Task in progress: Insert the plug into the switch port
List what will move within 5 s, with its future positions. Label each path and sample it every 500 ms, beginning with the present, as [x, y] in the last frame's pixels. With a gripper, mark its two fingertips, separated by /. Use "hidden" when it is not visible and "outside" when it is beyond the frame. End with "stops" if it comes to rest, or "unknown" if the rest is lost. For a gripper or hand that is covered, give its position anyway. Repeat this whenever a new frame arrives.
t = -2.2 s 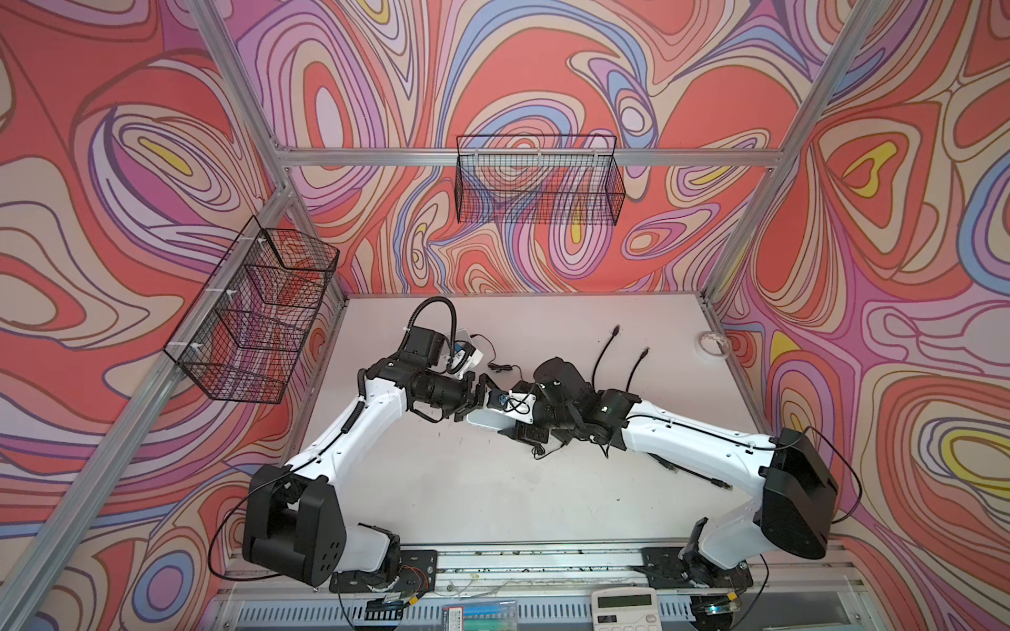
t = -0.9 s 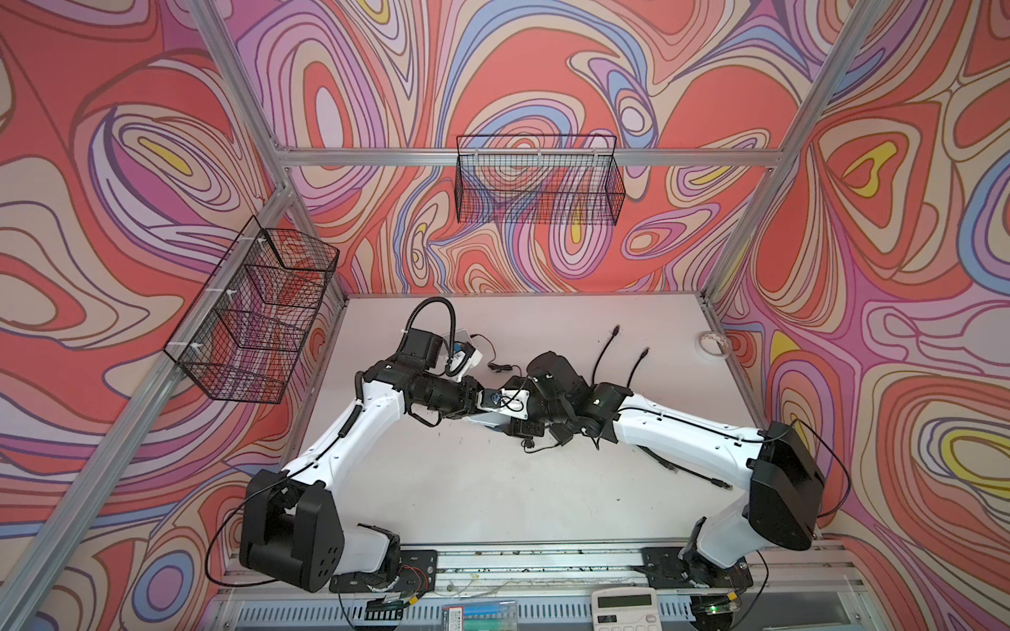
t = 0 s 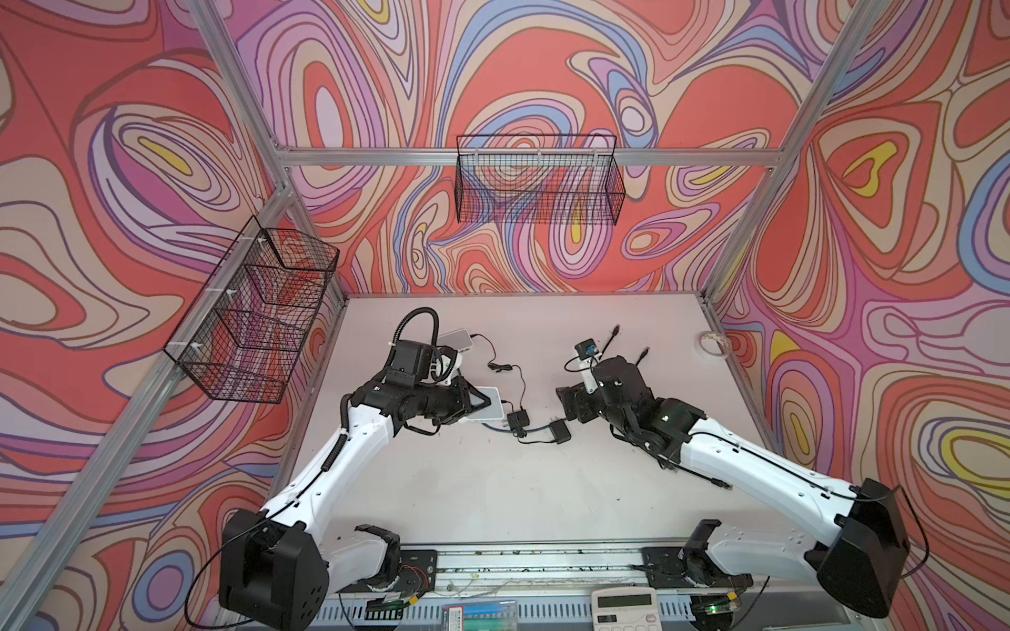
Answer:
white network switch: [483, 404] [470, 403] [464, 405] [464, 405] [463, 405] [462, 405] [462, 405] [465, 403] stops
black ethernet cable: [606, 415] [606, 415] [606, 415] [606, 415] [607, 415] [608, 415] [613, 425] [611, 442] [605, 462] [598, 484] [593, 488]
robot's left gripper: [483, 406]/[489, 402] [467, 401]/[473, 397] [462, 408]/[469, 403] [462, 407]/[469, 402] [462, 407]/[469, 402] [462, 407]/[468, 403] [461, 409]/[467, 404] [463, 406]/[470, 401] [466, 400]/[472, 395] stops
robot's right gripper: [558, 391]/[591, 376] [606, 353]/[629, 358] [605, 337]/[625, 343] [605, 338]/[621, 343] [608, 334]/[616, 337] [610, 333]/[613, 334] [600, 338]/[602, 339] [573, 332]/[575, 332] [537, 366]/[539, 365] [525, 413]/[526, 411] [523, 418]/[525, 415]

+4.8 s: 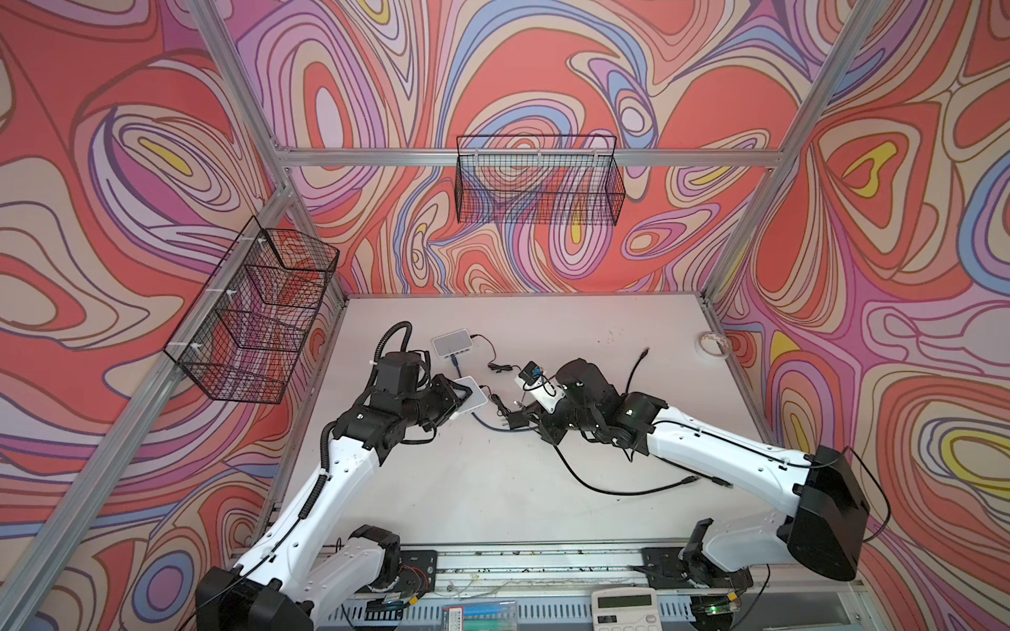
white network switch: [467, 398] [467, 399] [467, 398] [467, 399] [466, 394] [464, 387] [465, 381] stops
black ethernet cable: [597, 487] [590, 490] [585, 492] [581, 491] [576, 484] [572, 474] [566, 472] [560, 468] stops
robot's left gripper: [464, 397]/[470, 391] [463, 401]/[469, 395] [465, 399]/[470, 393] [465, 398]/[470, 392] [468, 397]/[472, 390] [470, 388]/[474, 381] [473, 375]/[477, 369] stops
robot's right gripper: [525, 414]/[527, 411] [520, 421]/[522, 419] [515, 428]/[517, 426] [513, 434]/[514, 432] [502, 419]/[504, 416] [502, 406]/[504, 403] [500, 403]/[503, 401] stops

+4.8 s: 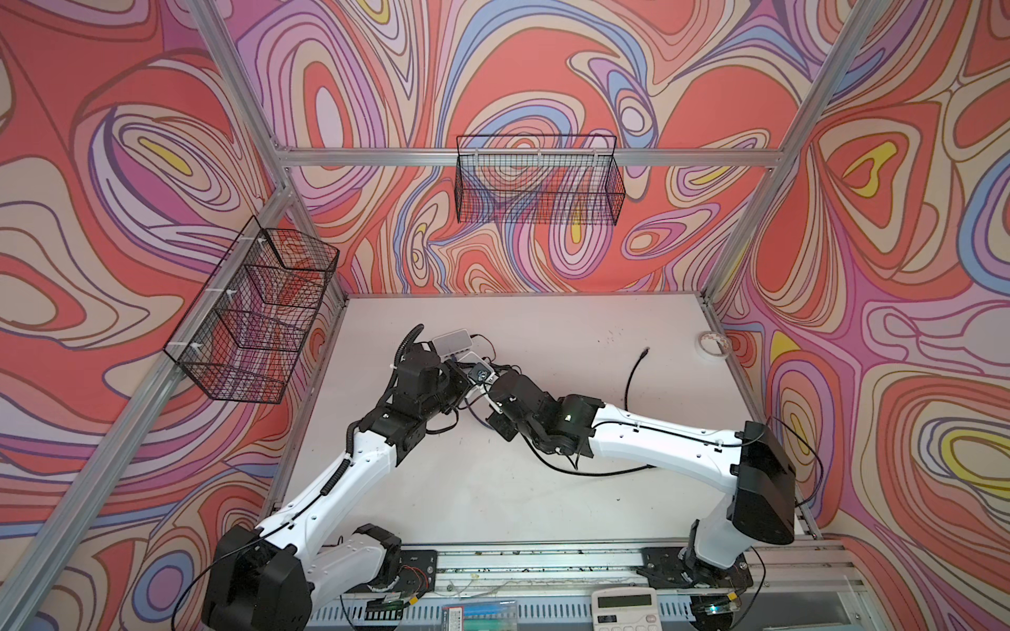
black ethernet cable: [555, 467] [555, 467] [552, 465] [551, 465] [549, 464] [548, 464] [543, 459] [535, 453] [528, 451] stops
robot's right gripper: [493, 400]/[496, 397] [493, 399]/[495, 396] [491, 398]/[493, 396] [490, 400]/[493, 397] [490, 398]/[492, 396] [487, 397]/[489, 395] [485, 392]/[487, 389] [478, 388]/[480, 385] [470, 387]/[472, 385] [467, 389]/[469, 387] [462, 387]/[464, 384]

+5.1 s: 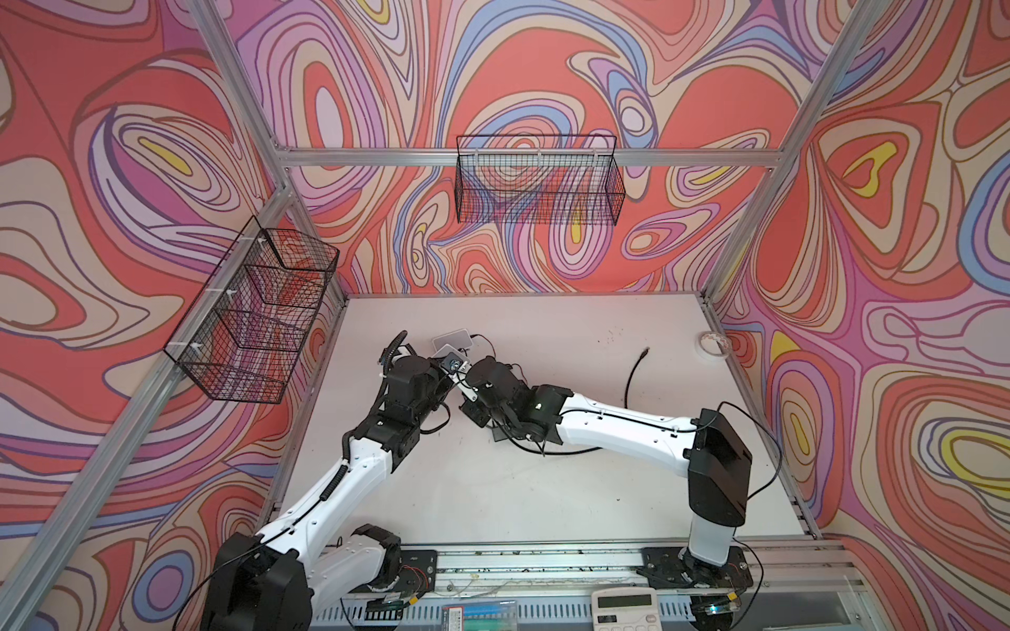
white network switch: [454, 369] [454, 368] [456, 372] [456, 374] [456, 377] [457, 374] [459, 361] [466, 353] [480, 363] [486, 374] [462, 391]
black ethernet cable: [521, 448] [522, 448] [530, 456] [530, 458] [530, 461] [530, 460] [527, 452] [526, 448] [536, 469] [544, 489] [539, 497]
robot's left gripper: [454, 367]/[458, 360] [455, 366]/[459, 360] [458, 372]/[462, 365] [459, 374]/[463, 367] [460, 379]/[464, 372] [458, 379]/[462, 373] [453, 359]/[458, 353] [471, 353]/[475, 347] [492, 367]/[496, 362] [487, 379]/[492, 374] [461, 391]/[465, 386]
robot's right gripper: [462, 387]/[464, 384] [462, 386]/[464, 384] [463, 394]/[465, 391] [464, 396]/[466, 394] [464, 402]/[466, 399] [463, 402]/[465, 399] [458, 383]/[460, 381] [460, 380]/[472, 370] [492, 385]/[509, 372] [554, 366]/[572, 362] [613, 363]/[630, 368]

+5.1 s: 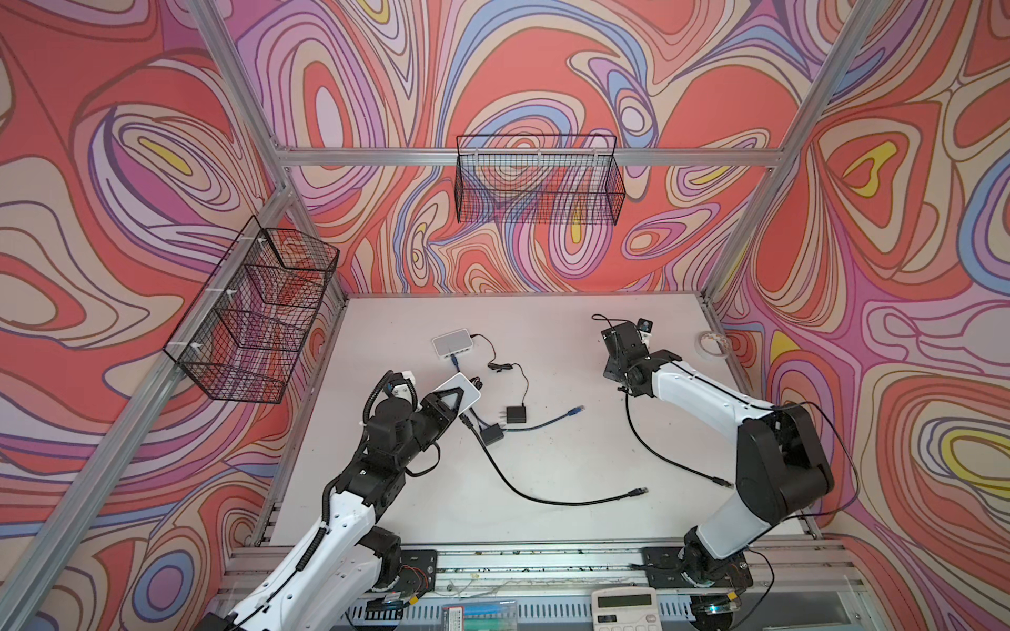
white network switch: [458, 394] [448, 407] [448, 409] [448, 409] [447, 410] [447, 410] [449, 403] [460, 390] [478, 376] [498, 364] [512, 358]
black ethernet cable: [538, 498] [537, 503] [537, 505] [537, 505] [535, 505] [535, 505] [536, 500] [543, 492] [554, 483] [564, 477] [575, 475]
black ethernet cable: [645, 443] [645, 443] [645, 443] [645, 443] [647, 440] [638, 434] [615, 443] [601, 455] stops
black power adapter: [492, 434] [496, 437] [496, 439] [496, 439] [496, 439] [496, 439] [497, 438] [499, 436] [503, 431] [518, 424] [545, 418]
robot's left gripper: [457, 396]/[461, 391] [449, 408]/[452, 403] [448, 410]/[451, 405] [447, 411]/[451, 406] [446, 412]/[449, 407] [445, 412]/[448, 406] [446, 405]/[449, 400] [458, 390]/[461, 386] [479, 377]/[482, 374] [505, 363]/[507, 360] [516, 357]/[517, 355]
robot's right gripper: [620, 365]/[637, 371] [634, 363]/[647, 369] [634, 356]/[647, 361] [638, 354]/[643, 356] [629, 354]/[630, 354] [592, 343]/[593, 343] [558, 369]/[559, 369] [534, 389]/[534, 389] stops

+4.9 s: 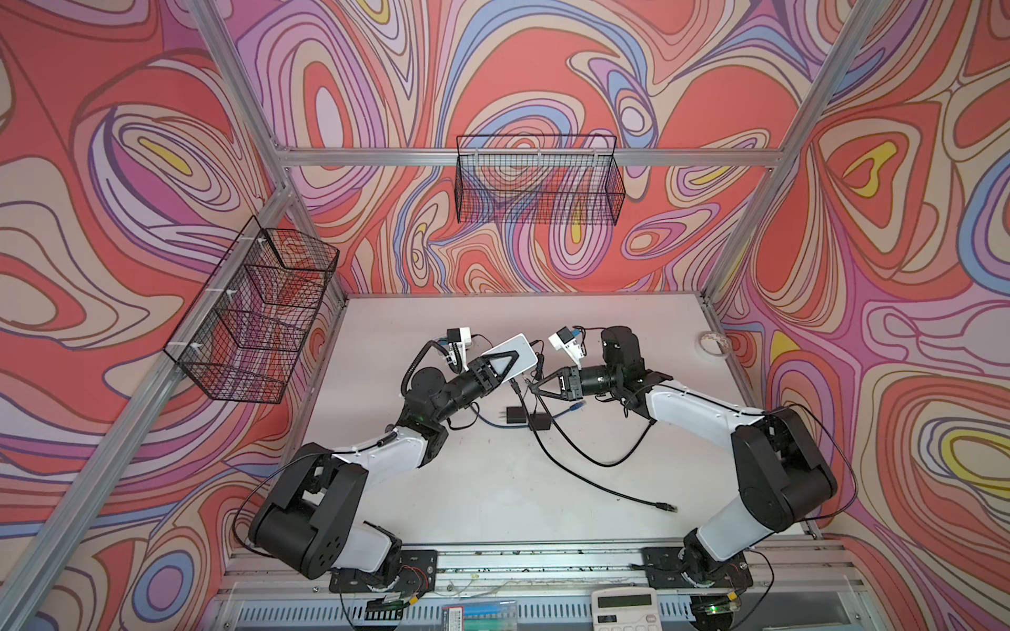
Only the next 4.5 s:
white network switch: [511, 358] [515, 358] [518, 358] [519, 356] [520, 354] [522, 353] [525, 350] [528, 348] stops
black ethernet cable: [574, 475] [577, 475] [581, 478] [581, 476] [582, 473] [583, 471] [584, 469] [587, 465] [594, 457] [596, 456]
black power adapter: [540, 421] [560, 409] stops
robot's left gripper: [515, 357]/[517, 355] [518, 358]/[520, 356] [521, 359]/[523, 356] [521, 358]/[523, 356] [524, 355]/[526, 353] [525, 353]/[526, 351] [529, 352]/[530, 349] [534, 350]/[535, 348] [537, 351]/[539, 348] [542, 354]/[544, 352]
robot's right gripper: [531, 390]/[531, 390] [537, 385]/[537, 385] [542, 384]/[542, 384] [542, 382]/[543, 382] [543, 379]/[543, 379] [545, 374]/[545, 374] [546, 372]/[546, 372] [549, 368]/[549, 368] stops

